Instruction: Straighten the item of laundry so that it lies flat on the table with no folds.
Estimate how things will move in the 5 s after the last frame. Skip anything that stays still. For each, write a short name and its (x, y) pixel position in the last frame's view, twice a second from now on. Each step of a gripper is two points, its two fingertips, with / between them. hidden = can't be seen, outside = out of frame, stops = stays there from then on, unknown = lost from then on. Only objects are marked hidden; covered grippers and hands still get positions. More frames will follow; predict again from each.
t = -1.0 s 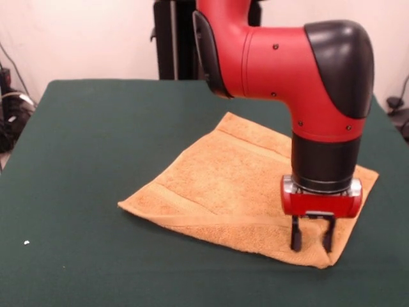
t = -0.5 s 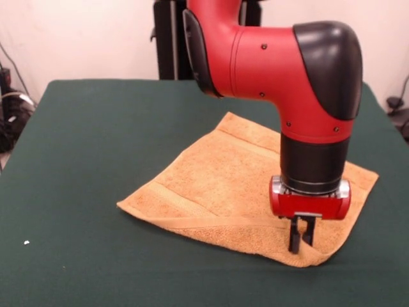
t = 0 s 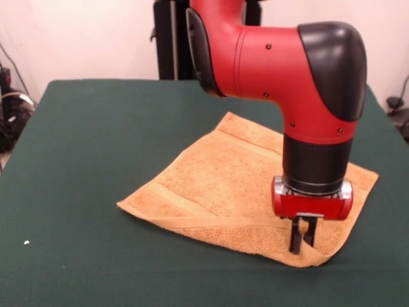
orange towel: (258, 192) (259, 193) (261, 196) (263, 201) (264, 204) (263, 202) (258, 196) (256, 195) (257, 197) (258, 198) (261, 200)
gripper: (302, 253)/(302, 253) (307, 254)/(307, 254) (311, 268)/(311, 268) (323, 283)/(323, 283) (327, 286)/(327, 286) (329, 267)/(329, 267) (321, 241)/(321, 241) (318, 244)/(318, 244) (336, 247)/(312, 247) (340, 250)/(310, 249) (331, 249)/(299, 247)

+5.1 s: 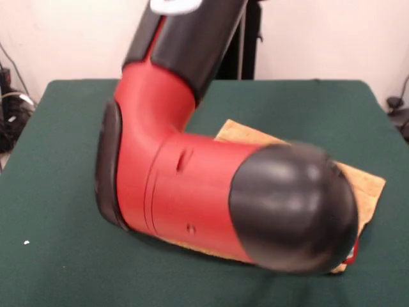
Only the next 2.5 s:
gripper: (330, 245)/(296, 243) (335, 202)/(295, 200) (336, 151)/(290, 148) (367, 101)/(325, 90) (382, 83)/(334, 72) (247, 55)/(204, 47)

